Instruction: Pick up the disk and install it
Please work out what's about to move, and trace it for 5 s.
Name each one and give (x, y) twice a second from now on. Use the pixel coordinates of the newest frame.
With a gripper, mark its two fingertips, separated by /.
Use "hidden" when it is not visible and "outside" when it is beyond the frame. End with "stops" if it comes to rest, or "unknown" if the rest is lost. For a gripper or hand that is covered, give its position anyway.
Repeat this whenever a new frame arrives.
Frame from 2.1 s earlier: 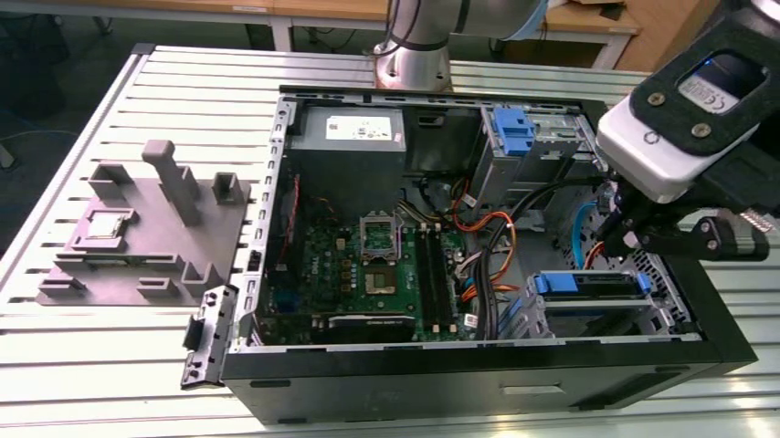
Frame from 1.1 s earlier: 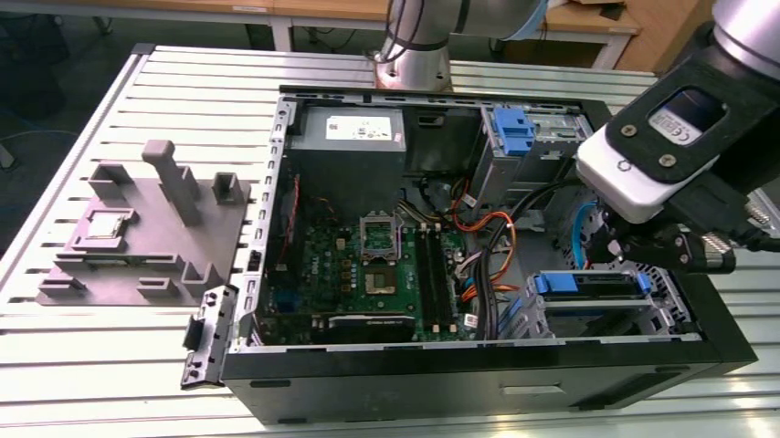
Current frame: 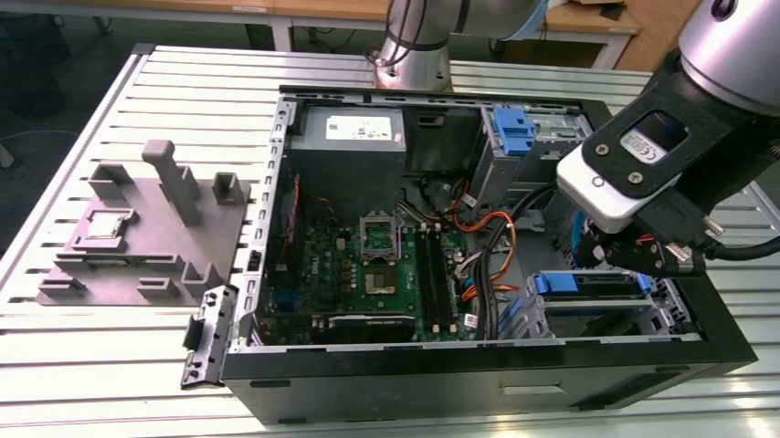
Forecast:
gripper: (586, 261)/(586, 261) (583, 265)/(582, 265) (582, 265)/(582, 265) (582, 265)/(582, 265) (582, 265)/(582, 264) (589, 265)/(589, 265) (606, 265)/(605, 264) (612, 258)/(612, 258) (615, 255)/(614, 255) (616, 255)/(616, 255) (629, 253)/(629, 253)

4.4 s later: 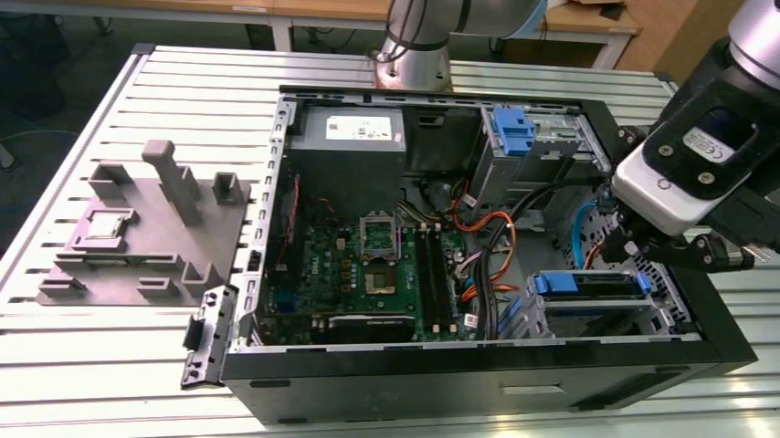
red and orange power cable: (597, 252) (603, 249) (608, 247) (611, 245) stops
gripper: (615, 255)/(615, 255) (627, 254)/(626, 254) (638, 249)/(638, 249) (643, 240)/(643, 240) (646, 236)/(646, 235) stops

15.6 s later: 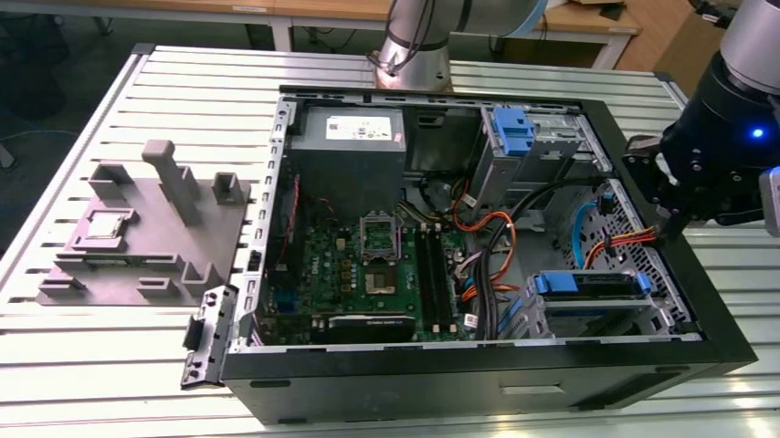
gripper: (671, 231)/(671, 231) (667, 230)/(666, 230) (663, 228)/(663, 228) (663, 229)/(662, 229) (669, 233)/(663, 231) (674, 234)/(658, 231) (678, 236)/(653, 230) (673, 236)/(648, 231) stops

